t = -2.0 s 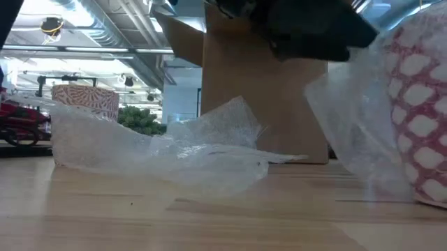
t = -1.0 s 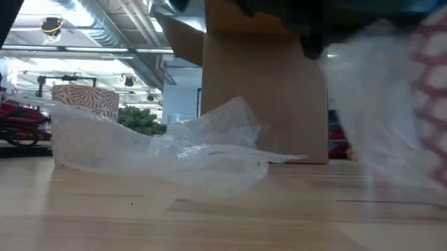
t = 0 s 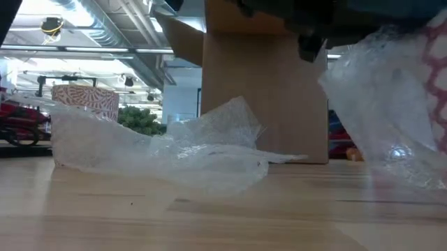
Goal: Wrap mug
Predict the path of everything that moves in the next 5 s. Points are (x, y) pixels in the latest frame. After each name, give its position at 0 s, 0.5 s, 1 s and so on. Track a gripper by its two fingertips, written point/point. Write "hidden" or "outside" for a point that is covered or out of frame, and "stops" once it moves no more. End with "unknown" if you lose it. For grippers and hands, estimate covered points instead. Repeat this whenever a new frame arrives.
pink lattice-patterned mug: (437, 102) (438, 101) (439, 100) (437, 100) (434, 100) (434, 100) (432, 100) (433, 95) (435, 92) (435, 95) (435, 96)
bubble wrap sheet: (391, 103) (394, 102) (396, 101) (394, 102) (392, 103) (392, 101) (392, 98) (394, 93) (397, 90) (397, 92) (396, 93)
left gripper: (441, 22)/(429, 31) (443, 21)/(431, 30) (444, 19)/(433, 29) (444, 18)/(432, 28) (443, 20)/(432, 29) (439, 15)/(428, 26) (430, 7)/(418, 21) stops

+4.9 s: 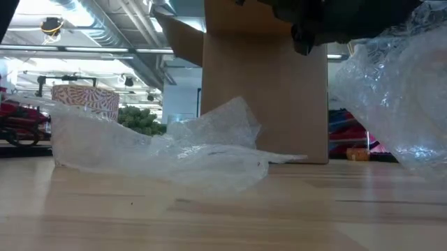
pink lattice-patterned mug: (436, 96) (433, 96) (432, 100) (430, 102) (430, 103) (430, 103) (431, 102) (433, 99) hidden hidden hidden
bubble wrap sheet: (397, 93) (393, 93) (391, 99) (390, 100) (390, 102) (390, 102) (390, 101) (393, 99) hidden hidden hidden
left gripper: (430, 6)/(418, 20) (440, 6)/(422, 21) (443, 7)/(425, 22) (443, 9)/(425, 23) (443, 11)/(425, 25) (444, 15)/(427, 28) (445, 17)/(429, 30) (446, 25)/(433, 36) outside outside outside

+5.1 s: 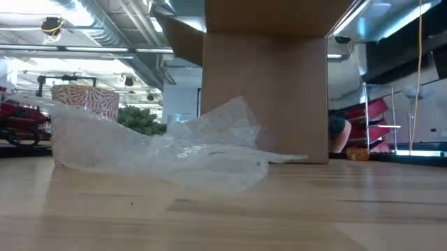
open cardboard box: (263, 85) (256, 88) (250, 84) stops
left gripper: outside (158, 10)/(122, 27) (159, 10)/(122, 27) (159, 10)/(122, 27) (158, 10)/(121, 27) (154, 12)/(115, 29) (129, 32)/(117, 40) (118, 91)/(133, 66) (153, 131)/(145, 109) (160, 161)/(163, 152) (161, 169)/(172, 162)
right gripper: outside (255, 45)/(276, 45) outside outside outside outside outside outside (241, 127)/(277, 123) (222, 184)/(264, 175) (226, 192)/(264, 180)

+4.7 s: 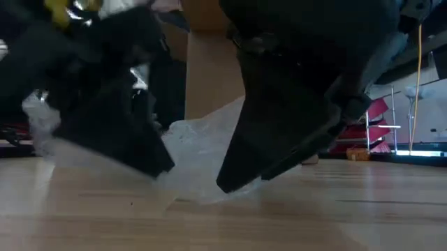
bubble wrap sheet: (165, 152) (168, 150) (158, 119) (196, 102) (216, 111) (222, 124) (215, 132) (221, 145) (235, 157) (245, 154) (249, 155)
left gripper: (156, 177)/(172, 167) (165, 164)/(172, 158) (171, 75)/(176, 68) (141, 15)/(147, 9) (150, 18)/(157, 14) (151, 29)/(163, 23) (104, 30)/(146, 18) (146, 65)/(115, 59) (156, 141)/(152, 136) (145, 164)/(156, 159) (110, 172)/(132, 169)
right gripper: (223, 191)/(265, 178) (228, 193)/(263, 181) (289, 198)/(288, 191) outside outside outside outside (390, 113)/(381, 109) (405, 163)/(396, 157) outside outside

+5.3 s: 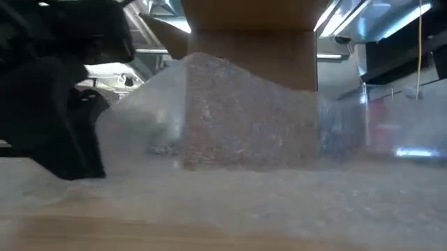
bubble wrap sheet: (244, 162) (234, 172) (230, 188) (230, 188) (230, 188) (230, 188) (230, 187) (236, 183) (243, 179) (236, 188) (223, 201)
left gripper: (68, 179)/(103, 176) (73, 79)/(110, 85) (109, 59)/(159, 25) (113, 103)/(151, 81) (118, 147)/(142, 137) (120, 174)/(137, 171) (119, 173)/(138, 170) (121, 173)/(139, 170) (118, 177)/(137, 172) (111, 165)/(129, 147) (117, 131)/(122, 84)
right gripper: outside outside outside outside outside outside outside (421, 135)/(412, 130) (445, 96)/(439, 93) (443, 105)/(434, 104) outside

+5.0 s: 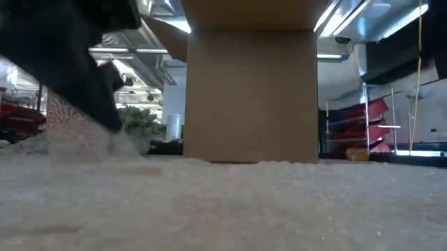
orange floral-patterned mug: (79, 125) (77, 125) (74, 125) (106, 100) (147, 69) (199, 54) (264, 97) (280, 110) (298, 110) (304, 111) (309, 111)
left gripper: (117, 131)/(122, 84) (82, 123)/(108, 75) (47, 115)/(94, 67) (85, 88)/(118, 52) (141, 58)/(152, 35) (210, 49)/(202, 35) (285, 106)/(269, 83) (299, 104)/(276, 86) (261, 88)/(251, 84) (130, 110)/(151, 109) (25, 127)/(71, 129)

